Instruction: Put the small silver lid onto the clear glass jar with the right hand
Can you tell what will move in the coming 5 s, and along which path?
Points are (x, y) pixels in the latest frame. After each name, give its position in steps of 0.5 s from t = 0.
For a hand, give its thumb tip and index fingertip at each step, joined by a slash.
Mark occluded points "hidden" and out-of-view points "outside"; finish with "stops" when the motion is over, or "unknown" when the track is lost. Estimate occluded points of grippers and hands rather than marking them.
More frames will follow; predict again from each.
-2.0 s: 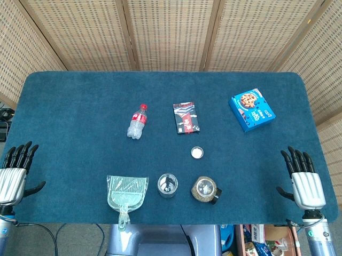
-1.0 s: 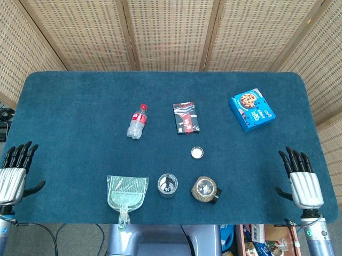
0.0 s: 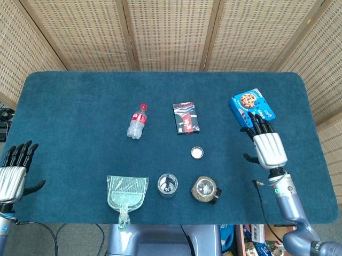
left robot hand: (45, 181)/(37, 145) (46, 181)/(40, 145) (46, 181)/(40, 145) (48, 181)/(41, 145) (48, 181)/(42, 145) (49, 181)/(43, 144) stops
right robot hand: (244, 155)/(241, 131) (226, 155)/(221, 136) (214, 155)/(212, 142) (206, 153)/(203, 145) (201, 153)/(199, 146) (198, 153)/(196, 147) (197, 153)/(195, 147) (198, 153)/(197, 148) (197, 154)/(196, 148) (197, 154)/(196, 148) (199, 152)/(198, 147)

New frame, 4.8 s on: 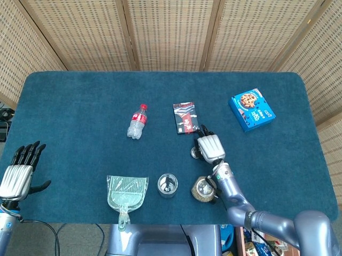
small silver lid: (197, 153) (200, 149) (205, 145) (210, 143) (211, 147) (209, 152) (206, 157) (200, 162) (188, 169) (186, 170) (184, 170)
right robot hand: (197, 153)/(197, 148) (202, 149)/(201, 145) (207, 146)/(205, 141) (211, 144)/(211, 139) (212, 148)/(212, 143) (211, 153)/(210, 147) (208, 158)/(206, 152) (202, 163)/(200, 158) (190, 170)/(189, 164) (188, 171)/(186, 166) (186, 172)/(184, 166)

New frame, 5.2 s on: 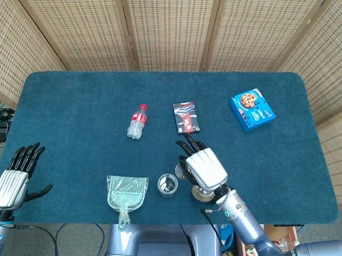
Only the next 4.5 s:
small silver lid: (183, 171) (176, 175) (170, 180) (165, 181) (164, 182) (166, 184) stops
right robot hand: (185, 172)/(183, 166) (179, 177)/(177, 171) (173, 180)/(171, 175) (168, 182)/(166, 176) (167, 183)/(164, 178) (169, 185)/(166, 179) (170, 188)/(164, 176) (177, 184)/(166, 165) (202, 172)/(190, 142) (241, 168)/(235, 131)

